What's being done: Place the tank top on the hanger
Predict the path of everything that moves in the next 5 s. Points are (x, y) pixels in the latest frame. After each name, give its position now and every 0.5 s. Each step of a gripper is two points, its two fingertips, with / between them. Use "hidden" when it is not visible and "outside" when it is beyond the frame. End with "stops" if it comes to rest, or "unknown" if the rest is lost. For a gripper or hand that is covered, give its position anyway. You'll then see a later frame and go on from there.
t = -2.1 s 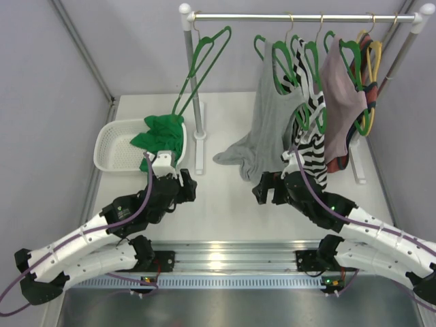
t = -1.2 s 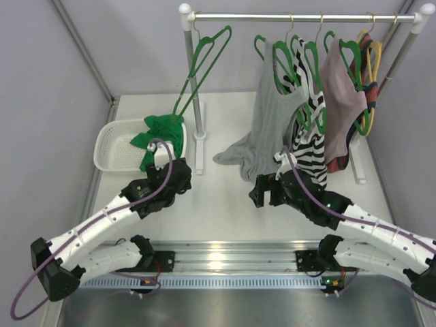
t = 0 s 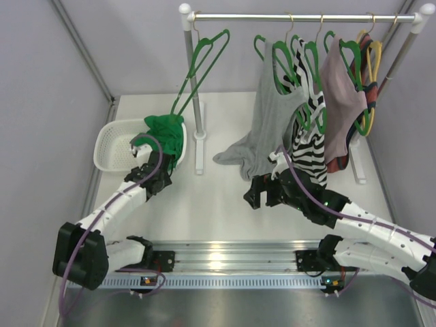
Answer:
green tank top: (161, 140) (162, 142) (162, 143) (159, 143) (151, 147) (144, 151) (169, 189) (174, 197) (174, 198) (174, 199) (182, 203)
robot's left gripper: (148, 187)/(161, 181) (152, 178)/(152, 178) (147, 151)/(147, 151) (134, 129)/(134, 129) (113, 96)/(113, 96) (113, 86)/(113, 86) (161, 163)/(161, 163) (170, 186)/(170, 186) (176, 186)/(176, 186) (180, 184)/(180, 184) (178, 183)/(187, 180)
robot's right gripper: (245, 196)/(265, 189) (242, 196)/(263, 189) (241, 197)/(261, 190) (232, 181)/(253, 172) (217, 159)/(239, 150) (218, 158)/(239, 149) (215, 182)/(233, 175) (193, 198)/(205, 192) (183, 199)/(192, 194) (178, 201)/(181, 199) (215, 214)/(215, 214)

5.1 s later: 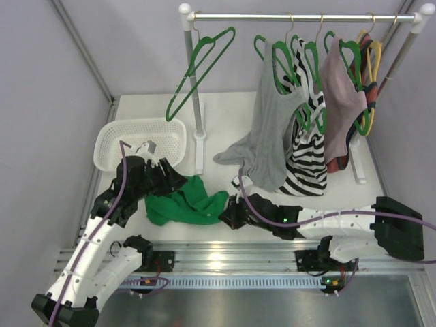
green tank top: (183, 204) (192, 208) (195, 210) (196, 210) (200, 201) (211, 177) (226, 164) (228, 195) (229, 198) stops
robot's left gripper: (178, 183)/(187, 180) (182, 199)/(188, 197) (183, 202)/(192, 200) (183, 200)/(189, 199) (188, 188)/(188, 188) (177, 133)/(177, 133) (172, 121)/(172, 121) (192, 210)/(192, 210) (190, 209)/(194, 207) (185, 201)/(190, 199) (183, 190)/(188, 189)
robot's right gripper: (219, 216)/(219, 216) (237, 230)/(237, 230) (238, 230)/(238, 230) (240, 228)/(240, 228) (242, 214)/(242, 214) (261, 149)/(261, 149) (248, 119)/(248, 118) (248, 225)/(248, 225) (246, 227)/(253, 224) (239, 198)/(251, 194) (205, 80)/(232, 78)

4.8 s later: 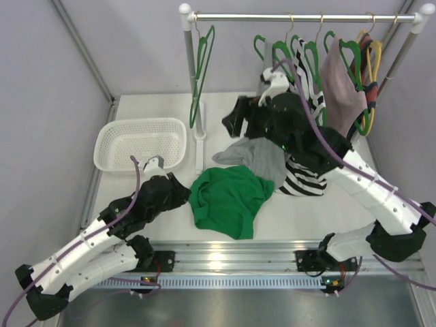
green plastic hanger: (202, 69) (203, 69) (205, 71) (207, 71) (211, 64) (222, 59) (241, 114) (259, 161) (267, 186) (270, 204) (269, 214)
robot's left gripper: (185, 193)/(189, 191) (180, 189)/(185, 187) (176, 190)/(182, 188) (176, 190)/(182, 189) (176, 190)/(182, 189) (178, 191)/(184, 189) (190, 200)/(197, 199) (197, 201)/(208, 204) (202, 206)/(209, 209) (201, 204)/(201, 204) (202, 186)/(202, 186)
robot's right gripper: (223, 121)/(245, 118) (189, 81)/(217, 79) (199, 84)/(213, 82) (207, 82)/(208, 82) (212, 76)/(212, 76) (224, 73)/(225, 73) (244, 117)/(245, 117) (269, 175)/(270, 175) (282, 195)/(282, 195) (285, 210)/(285, 210) (285, 222)/(286, 221)

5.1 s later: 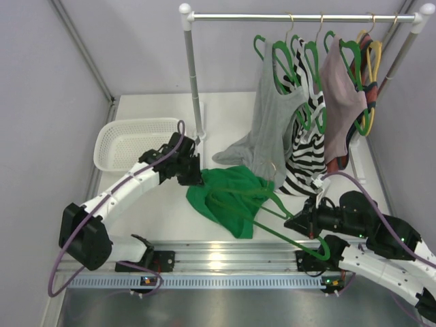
green plastic hanger: (269, 215) (263, 216) (260, 209) (255, 207) (249, 203) (241, 202) (239, 202) (238, 203) (236, 204) (235, 204) (233, 203)
robot's left gripper: (203, 185)/(203, 185) (207, 181)/(207, 181) (206, 177)/(206, 177) (206, 171)/(206, 171) (206, 170)/(206, 170) (205, 169)/(205, 169) (196, 167)/(198, 167) (193, 161)/(203, 163) (220, 177)/(229, 184) (223, 176)/(232, 182) (225, 180)/(229, 182)
robot's right gripper: (285, 223)/(285, 222) (276, 224)/(276, 224) (271, 218)/(271, 217) (263, 216)/(263, 216) (257, 212)/(258, 212) (247, 211)/(248, 211) (245, 210)/(245, 210) (243, 212)/(243, 212) (241, 212)/(242, 212) (239, 213)/(239, 212) (238, 214)/(239, 214)

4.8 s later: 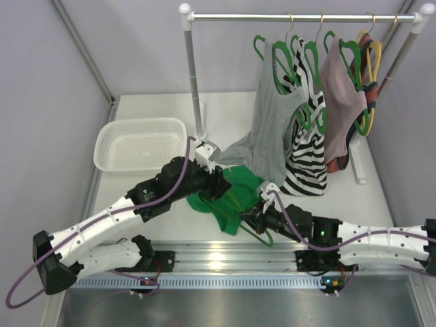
green plastic hanger: (234, 204) (232, 203) (227, 197) (224, 192) stops
robot's left gripper: (223, 178)/(232, 184) (227, 182)/(227, 182) (222, 177)/(222, 177) (219, 171)/(220, 171) stops
robot's right gripper: (239, 214)/(239, 213) (238, 215)/(238, 214) (251, 206)/(262, 202) (248, 217)/(256, 213) (217, 225)/(225, 222) (221, 230)/(230, 227) (226, 228)/(235, 226) (233, 223)/(241, 222) (235, 223)/(243, 221) (235, 223)/(242, 222) (249, 224)/(250, 224)

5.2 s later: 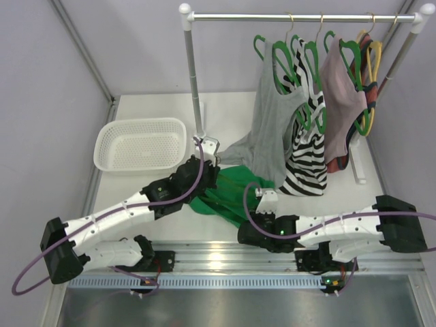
green plastic hanger: (223, 190) (218, 189) (215, 189) (213, 189) (212, 188) (211, 186) (211, 185) (212, 184) (214, 187) (218, 192) (223, 192)
robot's left gripper: (218, 167)/(218, 167) (212, 166)/(212, 166) (207, 167)/(207, 167) (205, 168)/(205, 168) (205, 168)/(205, 168) (205, 164)/(205, 164) (204, 163)/(204, 163) (205, 161)/(205, 161) (209, 165)/(209, 165) (211, 173)/(212, 173) (220, 172)/(220, 172)
robot's right gripper: (253, 222)/(253, 222) (262, 219)/(263, 219) (267, 215)/(267, 215) (273, 212)/(273, 212) (273, 210)/(273, 210) (274, 212)/(274, 212) (273, 212)/(273, 212) (273, 213)/(273, 213) (271, 206)/(271, 206) (261, 199)/(261, 199) (239, 183)/(240, 183)

